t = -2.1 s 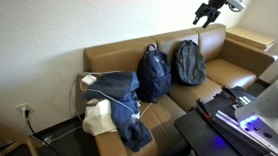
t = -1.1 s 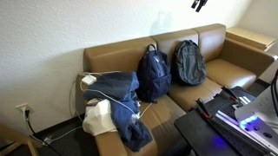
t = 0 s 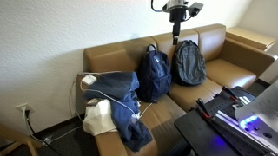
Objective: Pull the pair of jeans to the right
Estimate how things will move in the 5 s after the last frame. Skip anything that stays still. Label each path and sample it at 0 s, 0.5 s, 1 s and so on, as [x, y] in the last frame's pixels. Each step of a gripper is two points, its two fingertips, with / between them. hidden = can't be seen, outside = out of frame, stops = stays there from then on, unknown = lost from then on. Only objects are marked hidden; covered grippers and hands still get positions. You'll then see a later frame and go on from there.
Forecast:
gripper: [174, 45]/[175, 44] [174, 56]/[172, 54] [167, 63]/[162, 61] [166, 62]/[159, 60] [157, 67]/[148, 67] [156, 68]/[147, 66] [157, 73]/[148, 69] [151, 81]/[142, 77] [153, 74]/[144, 66] [155, 79]/[145, 72] [152, 78]/[142, 71]

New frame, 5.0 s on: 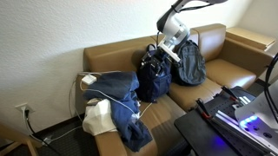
gripper: [152, 78]/[142, 71] [152, 78]/[141, 71] [152, 78]/[140, 71] [143, 74]/[132, 70] [141, 80]/[131, 77] [144, 81]/[133, 79] [142, 81]/[131, 79] [139, 78]/[128, 76] [138, 81]/[126, 81] [147, 90]/[139, 91] [141, 88]/[139, 88]

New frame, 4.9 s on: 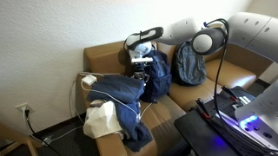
blue jeans: [125, 106] [123, 106] [122, 106] [122, 102] [123, 96] [129, 87] [141, 72] [157, 67] [173, 62] [188, 65] [192, 72]
gripper: [144, 90]/[141, 91] [127, 82]/[126, 83] [113, 84]/[111, 84] [120, 67]/[119, 67] [125, 56]/[124, 56] [135, 37]/[133, 37] [147, 3]/[146, 2] outside outside [216, 14]/[215, 13] [212, 33]/[211, 32]

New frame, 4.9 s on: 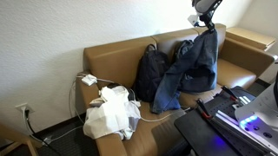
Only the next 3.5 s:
blue jeans: [192, 72] [194, 74] [193, 77] [193, 80] [192, 83] [190, 86] [188, 87] [187, 87]
gripper: [211, 32]/[211, 32] [219, 37]/[219, 36] [218, 42]/[218, 41] [219, 55]/[219, 54] [219, 59]/[219, 58] [211, 68]/[212, 66] [211, 58]/[212, 55] [213, 45]/[212, 39]

